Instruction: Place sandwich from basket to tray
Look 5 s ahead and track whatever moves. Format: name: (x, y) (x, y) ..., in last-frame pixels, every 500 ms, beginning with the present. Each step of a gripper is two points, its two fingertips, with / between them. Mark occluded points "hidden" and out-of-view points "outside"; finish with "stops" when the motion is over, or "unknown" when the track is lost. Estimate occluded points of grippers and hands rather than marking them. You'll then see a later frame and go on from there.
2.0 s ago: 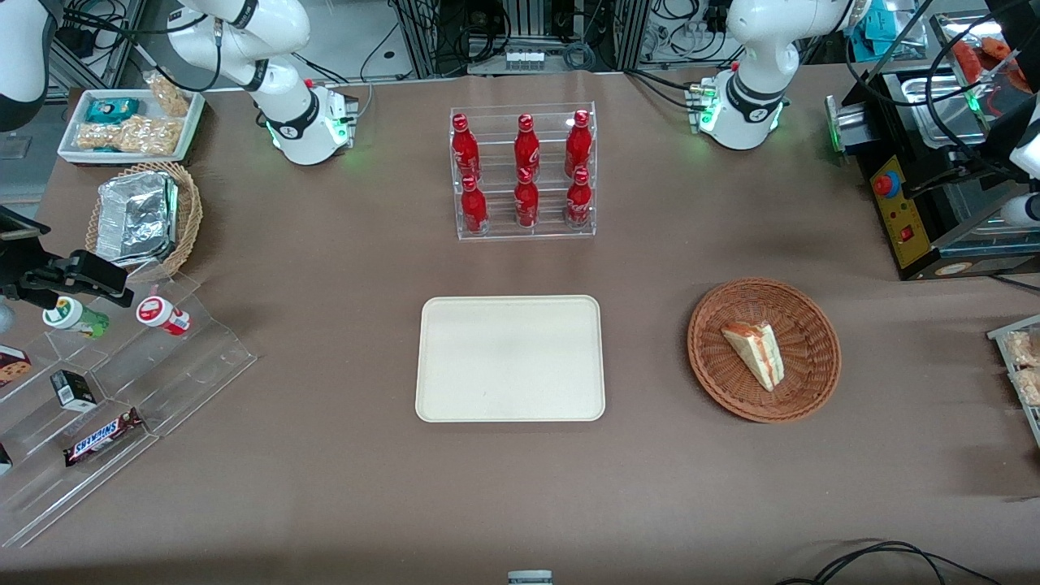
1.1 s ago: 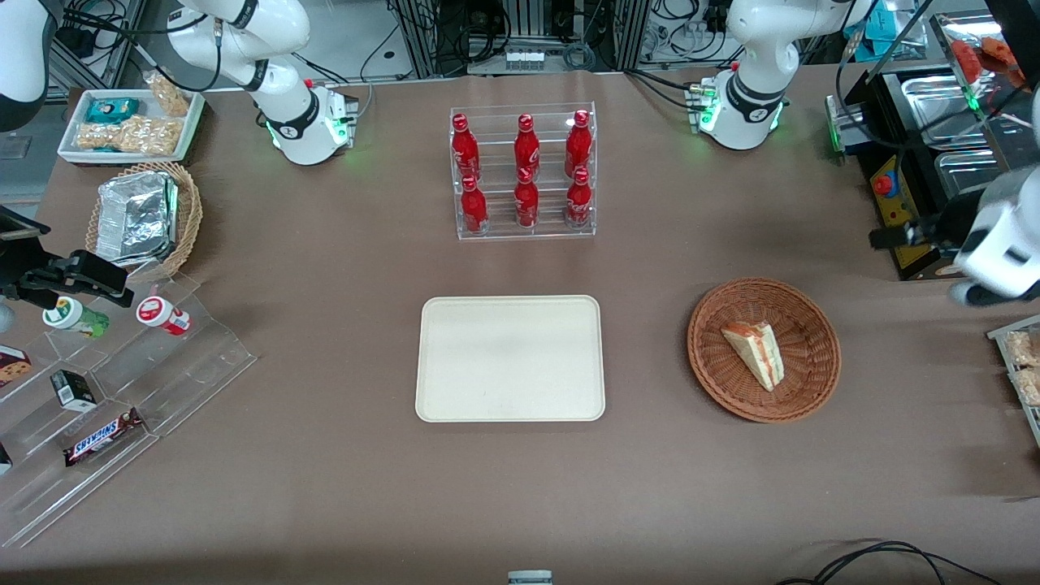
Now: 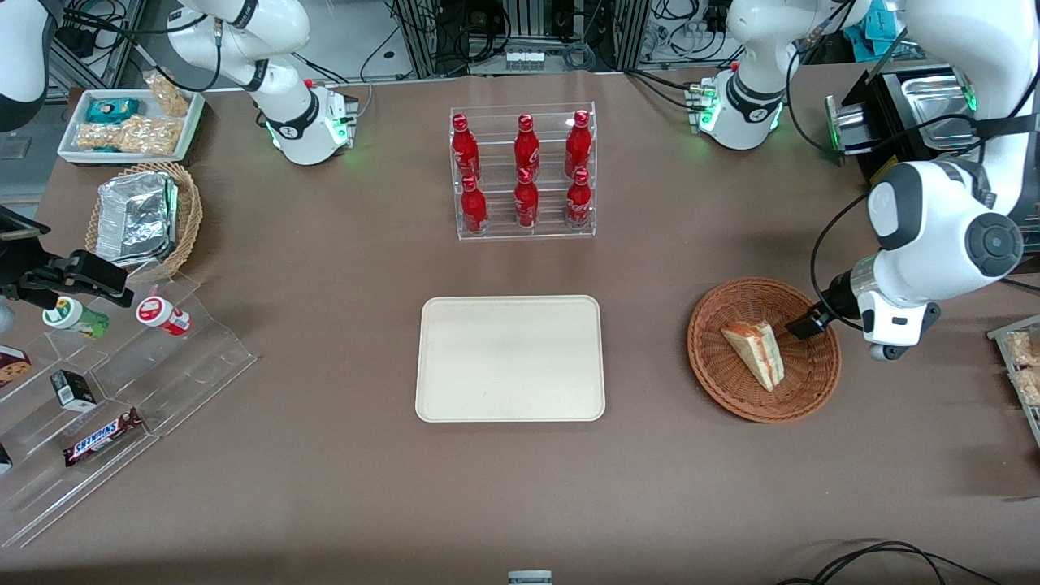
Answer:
triangular sandwich: (756, 353) (756, 353) (756, 353) (756, 353) (756, 353) (756, 353) (757, 353) (751, 350) (697, 323) (611, 320) (558, 326)
gripper: (792, 328)/(823, 298) (777, 338)/(805, 307) (759, 337)/(787, 308) (746, 339)/(775, 309) (745, 339)/(773, 309) (746, 344)/(771, 313) (748, 346)/(764, 323) (760, 340)/(765, 333) (699, 296)/(706, 291) (610, 268)/(617, 266) (545, 302)/(557, 300)

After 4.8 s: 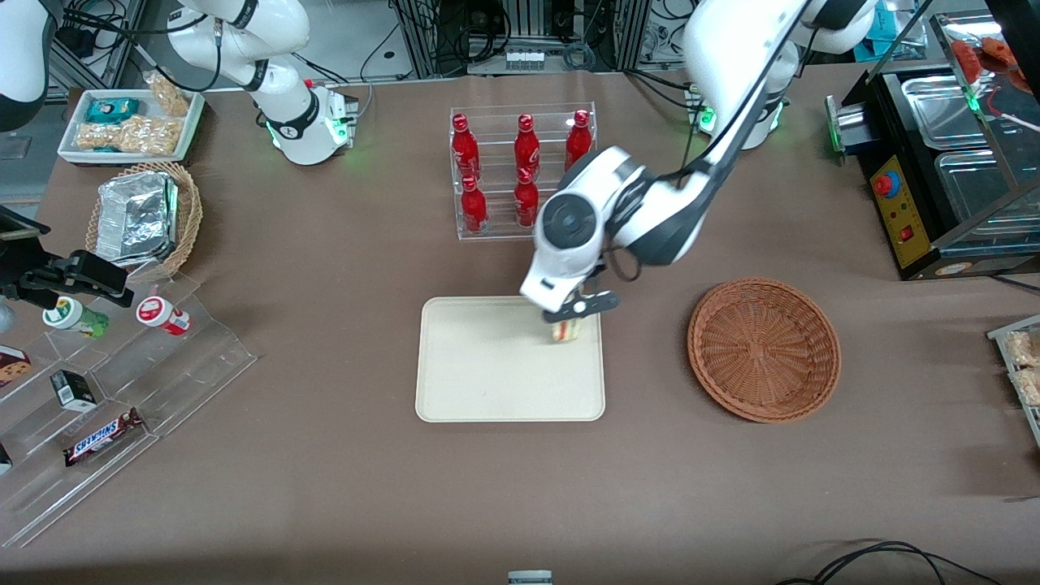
triangular sandwich: (564, 323) (551, 329) (543, 334) (544, 335) hidden (544, 335) stops
gripper: (564, 283)/(572, 281) (532, 313)/(547, 310) (523, 319)/(542, 315) (520, 324)/(554, 316) (573, 318)/(623, 304) (726, 255)/(787, 244) (801, 212)/(864, 204) (831, 199)/(897, 192) (839, 194)/(905, 187) (854, 198)/(919, 190) (854, 198)/(920, 189)

